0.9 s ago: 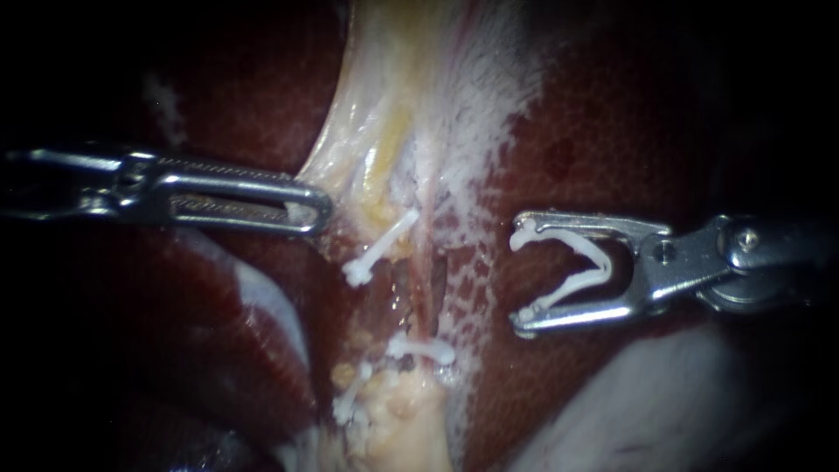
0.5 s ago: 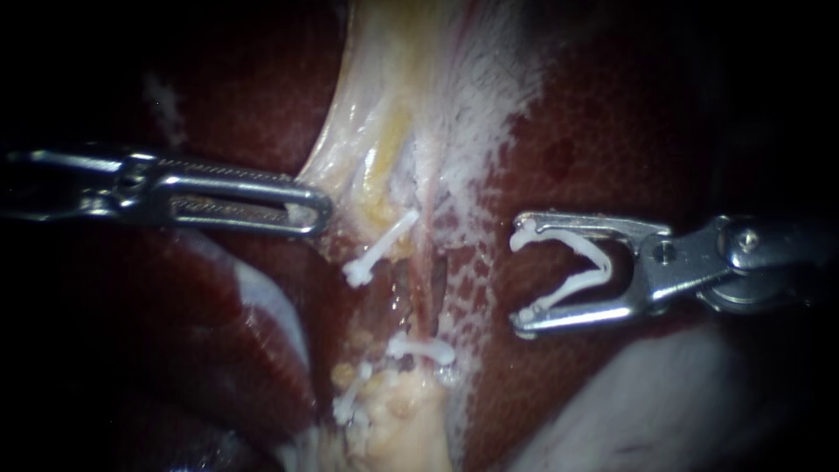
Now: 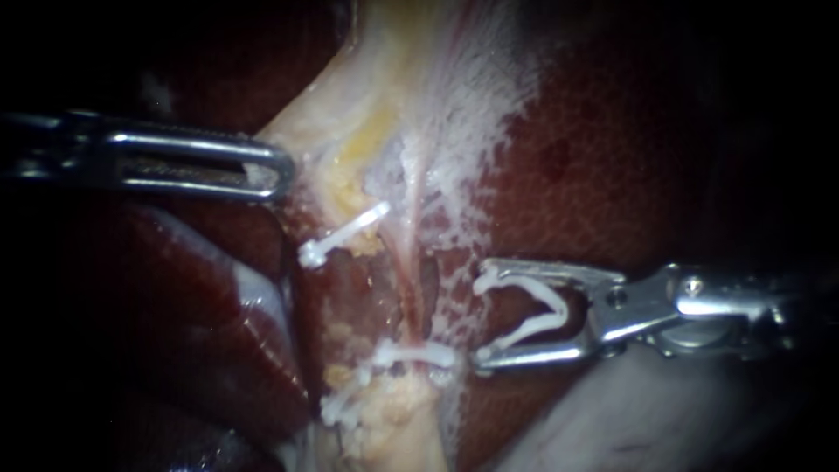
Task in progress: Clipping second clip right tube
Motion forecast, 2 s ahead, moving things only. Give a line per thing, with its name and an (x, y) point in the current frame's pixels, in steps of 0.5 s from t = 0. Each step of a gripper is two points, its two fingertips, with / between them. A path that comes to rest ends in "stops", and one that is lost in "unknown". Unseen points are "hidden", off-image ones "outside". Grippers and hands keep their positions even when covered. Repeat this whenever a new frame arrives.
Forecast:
white surgical clip: (523, 315) (458, 325) (431, 339) (416, 352) (416, 359)
left gripper: (291, 178)/(288, 169) (277, 189)/(274, 178) (281, 188)/(278, 178) stops
right gripper: (481, 266)/(473, 364) (419, 285)/(408, 371) (394, 301)/(381, 383) (377, 323)/(364, 387) (375, 342)/(364, 382)

